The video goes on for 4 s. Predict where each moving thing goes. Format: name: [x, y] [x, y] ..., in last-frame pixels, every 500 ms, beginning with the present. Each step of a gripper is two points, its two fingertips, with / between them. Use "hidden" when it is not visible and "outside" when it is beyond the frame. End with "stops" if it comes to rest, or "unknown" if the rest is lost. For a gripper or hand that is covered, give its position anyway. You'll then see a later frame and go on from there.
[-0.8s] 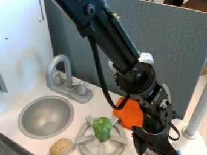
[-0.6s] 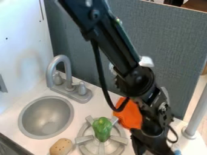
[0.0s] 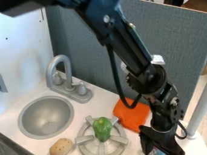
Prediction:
black robot gripper: [146, 154]/[171, 154] outside outside outside outside outside outside outside [88, 135]/[108, 150]

